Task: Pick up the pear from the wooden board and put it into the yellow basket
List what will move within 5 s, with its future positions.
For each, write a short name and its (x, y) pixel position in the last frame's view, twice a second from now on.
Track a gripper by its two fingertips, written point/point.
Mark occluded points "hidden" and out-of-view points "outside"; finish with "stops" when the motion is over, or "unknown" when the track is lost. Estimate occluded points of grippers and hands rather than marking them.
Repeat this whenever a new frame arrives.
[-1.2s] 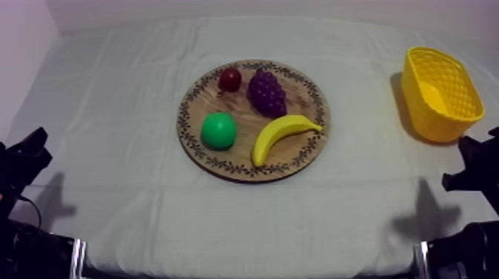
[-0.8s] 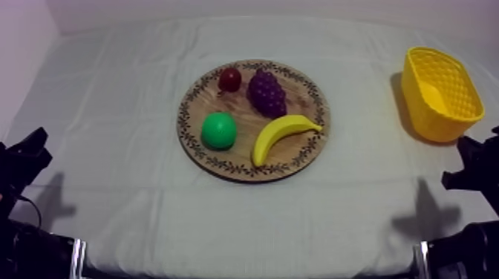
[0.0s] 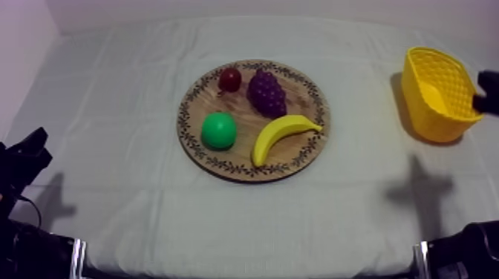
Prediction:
green toy pear: (219, 130) (219, 130) (219, 130) (219, 130) (219, 130) (219, 130) (219, 130) (220, 130) (225, 130) (256, 86) (337, 26)
robot's right gripper: (474, 78)/(476, 78) outside outside (276, 2)/(278, 2) (265, 42)/(273, 42) (226, 77)/(277, 74) (211, 112)/(258, 106) (204, 130)/(250, 122) (209, 133)/(241, 127) (225, 108)/(258, 101) outside/(356, 5)

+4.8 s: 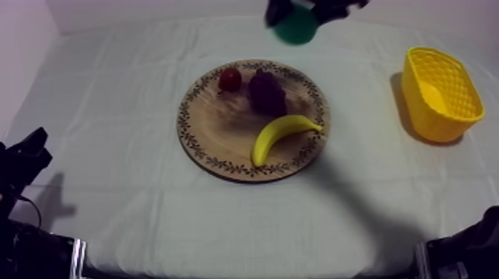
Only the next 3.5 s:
green toy pear: (295, 22) (400, 32) (444, 60) (443, 79) (440, 84) (442, 91) stops
robot's right gripper: (268, 33)/(303, 32) (388, 15)/(417, 25) (421, 54)/(447, 67) (436, 43)/(474, 63) (474, 18)/(497, 33) (488, 68)/(492, 70) (450, 138)/(452, 138) (455, 138)/(456, 138)

